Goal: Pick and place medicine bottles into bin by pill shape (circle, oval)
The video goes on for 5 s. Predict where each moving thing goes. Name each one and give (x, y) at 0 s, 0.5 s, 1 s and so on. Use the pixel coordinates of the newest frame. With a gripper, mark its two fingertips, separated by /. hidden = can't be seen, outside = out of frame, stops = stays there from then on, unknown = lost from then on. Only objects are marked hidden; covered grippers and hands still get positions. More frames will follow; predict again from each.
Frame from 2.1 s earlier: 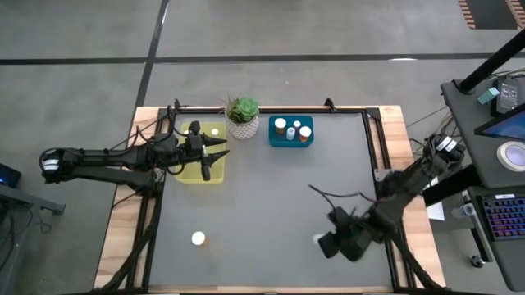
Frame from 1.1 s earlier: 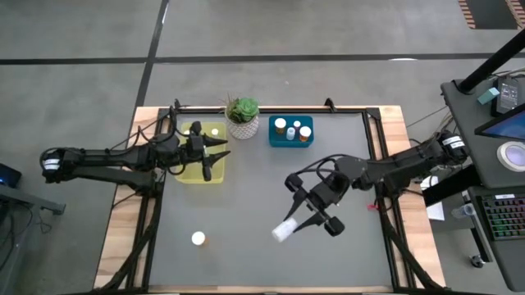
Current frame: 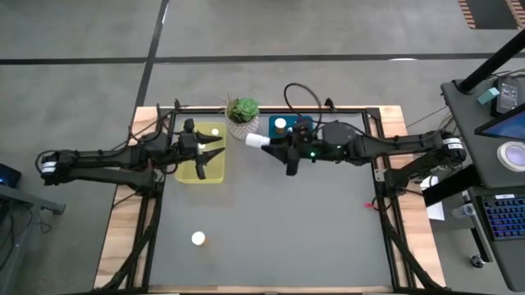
white medicine bottle: (258, 141) (267, 142) (277, 144) (254, 152) (248, 164) (237, 165) stops
robot's left gripper: (222, 139)/(225, 147) (225, 140)/(227, 149) (226, 141)/(228, 149) (219, 140)/(221, 148) (225, 145)/(227, 153) (226, 160)/(226, 169) (228, 160)/(229, 174) (230, 160)/(232, 171) (231, 161)/(232, 168) (234, 163)/(235, 169) (236, 164)/(235, 171)
robot's right gripper: (262, 146)/(264, 141) (283, 144)/(277, 137) (286, 149)/(280, 141) (258, 155)/(260, 150) (253, 169)/(255, 163) (240, 168)/(242, 161) (237, 168)/(238, 161) (238, 168)/(238, 161) (238, 169)/(239, 159) (248, 168)/(249, 157) (250, 184)/(249, 171)

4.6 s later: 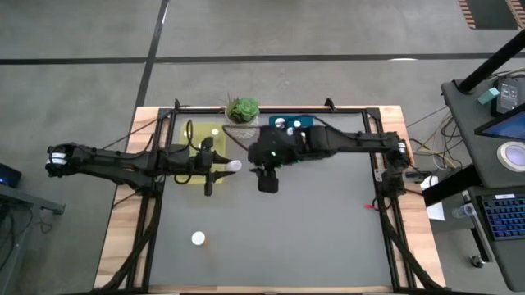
white medicine bottle: (233, 166) (235, 166) (236, 166) (240, 168) (242, 168) (243, 168) (244, 169) (244, 170) (254, 174) stops
robot's left gripper: (235, 163)/(235, 170) (236, 164)/(236, 171) (241, 166)/(240, 173) (247, 167)/(246, 175) (248, 168)/(247, 175) (251, 168)/(250, 176) (251, 168)/(250, 175) (251, 166)/(250, 179) (244, 168)/(243, 181) (251, 165)/(250, 178) (258, 167)/(257, 179)
robot's right gripper: (251, 170)/(251, 158) (248, 183)/(248, 170) (243, 179)/(245, 166) (244, 175)/(245, 164) (244, 175)/(246, 165) (244, 175)/(246, 164) (244, 173)/(245, 165) (244, 174)/(246, 166) (255, 177)/(256, 170) (259, 180)/(260, 172) (259, 180)/(260, 172)

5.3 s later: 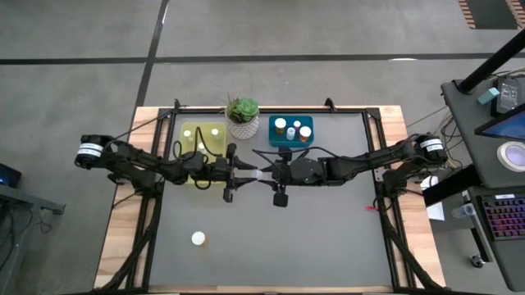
white medicine bottle: (257, 175) (256, 174) (254, 171) (237, 162) (213, 153) (210, 156) (211, 158) stops
robot's left gripper: (258, 169)/(257, 177) (258, 168)/(257, 179) (257, 170)/(257, 177) (235, 153)/(238, 158) (213, 149)/(217, 153) (211, 153)/(215, 156) (210, 154)/(215, 158) (210, 155)/(216, 160) (210, 153)/(219, 161) (213, 147)/(221, 156) (229, 150)/(234, 162)
robot's right gripper: (259, 180)/(260, 172) (258, 179)/(259, 172) (258, 179)/(259, 171) (262, 172)/(266, 161) (262, 172)/(265, 161) (262, 172)/(265, 161) (262, 172)/(265, 161) (262, 172)/(265, 161) (262, 172)/(265, 161) (263, 173)/(266, 162) (268, 185)/(269, 173)

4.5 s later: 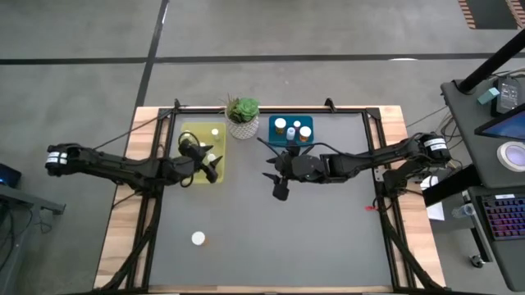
amber pill bottle with white cap: (200, 239) (200, 239) (200, 239) hidden hidden (200, 239) (200, 239) hidden hidden hidden (273, 158)
robot's left gripper: (213, 147)/(221, 156) (229, 150)/(234, 162) (234, 182)/(238, 195) (207, 225)/(208, 240) (195, 233)/(199, 248) (195, 231)/(199, 249) (198, 231)/(201, 248) (198, 233)/(200, 244) (212, 225)/(213, 236) (240, 182)/(239, 193) (269, 151)/(268, 162)
robot's right gripper: (263, 173)/(266, 162) (268, 185)/(269, 173) (278, 179)/(278, 167) (282, 175)/(283, 162) (282, 176)/(282, 163) (282, 177)/(282, 165) (282, 178)/(282, 165) (282, 178)/(282, 165) (282, 178)/(283, 166) (284, 181)/(285, 169) (286, 172)/(288, 161)

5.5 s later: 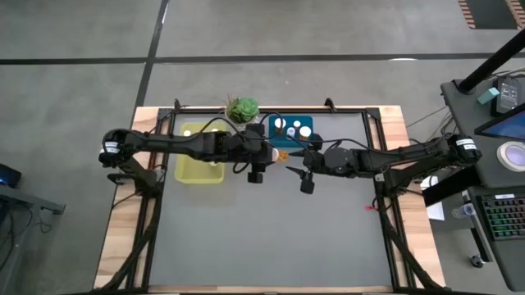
amber pill bottle with white cap: (279, 156) (283, 158) (284, 158) (285, 157) (284, 150) (280, 135) stops
robot's left gripper: (274, 149)/(274, 160) (279, 151)/(278, 163) (282, 152)/(281, 164) (282, 150)/(282, 165) (266, 146)/(265, 164) (248, 141)/(250, 160) (242, 138)/(243, 158) stops
robot's right gripper: (286, 166)/(288, 155) (286, 164)/(289, 153) (286, 164)/(288, 153) (286, 163)/(288, 154) (286, 156)/(289, 147) (279, 138)/(283, 130) (282, 135)/(284, 127) (284, 135)/(285, 127) (283, 135)/(284, 128) stops

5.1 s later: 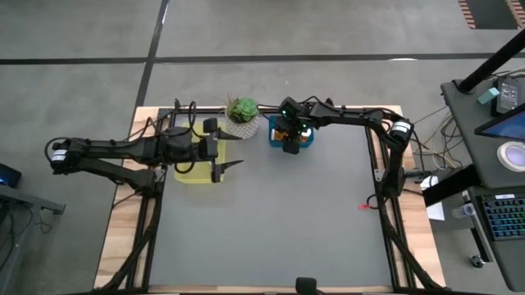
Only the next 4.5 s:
robot's left gripper: (242, 139)/(243, 159) (242, 139)/(243, 159) (237, 141)/(239, 161) (213, 156)/(213, 176) (199, 158)/(200, 171) (202, 167)/(202, 169) (206, 172)/(206, 172) stops
robot's right gripper: (282, 139)/(283, 131) (282, 140)/(283, 130) (281, 140)/(282, 130) (293, 162)/(293, 151) (316, 166)/(316, 156) (330, 171)/(329, 165) (337, 173)/(336, 170) stops

